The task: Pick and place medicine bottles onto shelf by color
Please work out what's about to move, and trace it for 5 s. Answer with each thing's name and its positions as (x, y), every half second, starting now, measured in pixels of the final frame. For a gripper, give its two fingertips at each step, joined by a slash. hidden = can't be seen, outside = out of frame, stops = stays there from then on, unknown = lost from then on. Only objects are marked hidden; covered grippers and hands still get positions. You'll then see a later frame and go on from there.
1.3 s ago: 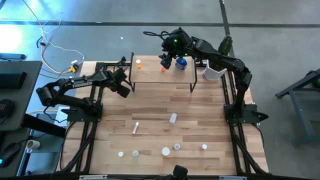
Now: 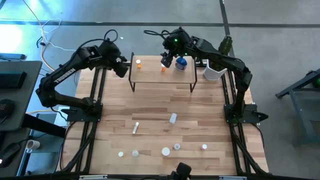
robot's left gripper: (119, 64)/(122, 66) (129, 67)/(132, 69) (135, 70)/(138, 73) (136, 71)/(138, 74) (136, 71)/(138, 74) (136, 71)/(138, 74) (136, 71)/(138, 74) (136, 72)/(139, 75) (136, 71)/(140, 76) (139, 64)/(142, 70) (139, 68)/(141, 73)
robot's right gripper: (161, 54)/(165, 49) (164, 50)/(168, 44) (166, 48)/(170, 42) (167, 47)/(171, 42) (168, 48)/(172, 43) (168, 49)/(172, 43) (168, 49)/(172, 43) (168, 49)/(172, 43) (170, 47)/(174, 41) (172, 51)/(176, 45) (168, 70)/(170, 64)

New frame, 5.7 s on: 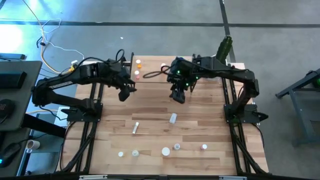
pale blue-white bottle: (177, 147) (177, 147) (177, 147) (177, 147) (177, 147) (177, 147) (177, 147) (177, 147) (177, 147) (177, 147) (178, 127)
robot's left gripper: (135, 84)/(137, 90) (133, 87)/(135, 93) (133, 87)/(135, 93) (133, 87)/(135, 93) (134, 90)/(135, 96) (134, 93)/(135, 99) stops
robot's right gripper: (170, 97)/(171, 91) (178, 107)/(179, 100) (183, 115)/(185, 107) (187, 119)/(188, 111) (192, 124)/(192, 116) (186, 137)/(185, 130) (181, 148)/(178, 140) (177, 151)/(175, 143) (176, 151)/(175, 144) (176, 149)/(175, 145) (175, 139)/(176, 135)

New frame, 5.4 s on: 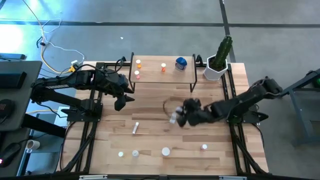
pale blue-white bottle: (179, 111) (182, 97) (185, 83) (187, 72) (187, 74) (187, 74) hidden hidden hidden hidden hidden
robot's left gripper: (134, 94)/(135, 100) (134, 93)/(135, 100) (134, 89)/(136, 95) (133, 87)/(136, 92) (134, 89)/(136, 94) (134, 90)/(136, 95) (132, 90)/(135, 96) (130, 94)/(132, 101) (129, 110)/(127, 118) (125, 124)/(122, 132) (122, 137)/(119, 145)
robot's right gripper: (176, 110)/(179, 108) (181, 81)/(184, 79) (185, 67)/(188, 64) (184, 75)/(186, 72) (185, 76)/(187, 73) (184, 76)/(188, 71) (183, 69)/(188, 64) (182, 66)/(187, 62) (179, 69)/(184, 65) stops

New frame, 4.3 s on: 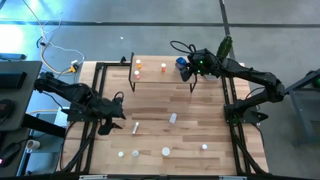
robot's left gripper: (126, 120)/(122, 128) (123, 132)/(120, 140) (121, 141)/(119, 150) (121, 148)/(118, 156) (122, 150)/(120, 158) (123, 150)/(122, 158) (122, 153)/(121, 157) (125, 153)/(124, 157) (133, 139)/(132, 144) (149, 111)/(148, 115) (149, 69)/(149, 73)

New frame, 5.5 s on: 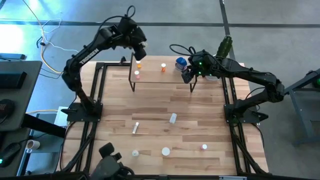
yellow bottle with white cap: (144, 46) hidden hidden hidden hidden hidden hidden hidden hidden (149, 69) (149, 69)
robot's left gripper: (143, 43)/(145, 47) (147, 59)/(149, 62) (149, 67)/(150, 70) (147, 69)/(148, 73) (148, 68)/(150, 72) (150, 62)/(151, 68) (149, 64)/(150, 69) (153, 82)/(153, 88) (155, 106)/(154, 112) (149, 118)/(149, 124) (138, 125)/(139, 131)
robot's right gripper: (182, 71)/(187, 67) (182, 71)/(187, 68) (183, 73)/(188, 69) (184, 73)/(189, 69) (183, 73)/(188, 69) (183, 74)/(188, 71) (179, 87)/(183, 83) (185, 102)/(188, 97) (192, 115)/(194, 108) (193, 123)/(194, 116) (189, 127)/(188, 119)

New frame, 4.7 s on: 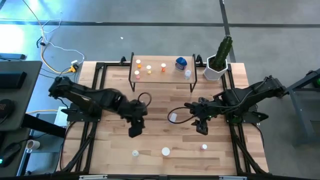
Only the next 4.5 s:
white bottle with wide cap: (166, 152) (166, 152) (166, 152) (166, 152) (166, 152) (166, 152) (166, 152) (166, 152) (165, 150) (160, 134)
robot's left gripper: (144, 121)/(145, 127) (134, 126)/(136, 132) (132, 130)/(134, 136) (132, 131)/(134, 137) (132, 132)/(134, 138) (132, 133)/(134, 138) (132, 133)/(134, 139) (132, 133)/(134, 139) (130, 127)/(132, 132) (131, 111)/(132, 117)
robot's right gripper: (192, 124)/(193, 117) (186, 128)/(185, 120) (180, 129)/(178, 118) (175, 142)/(171, 132) (170, 151)/(165, 142) (168, 156)/(162, 146) (167, 158)/(162, 149) (167, 157)/(163, 149) (166, 153)/(162, 147) (160, 139)/(157, 133)

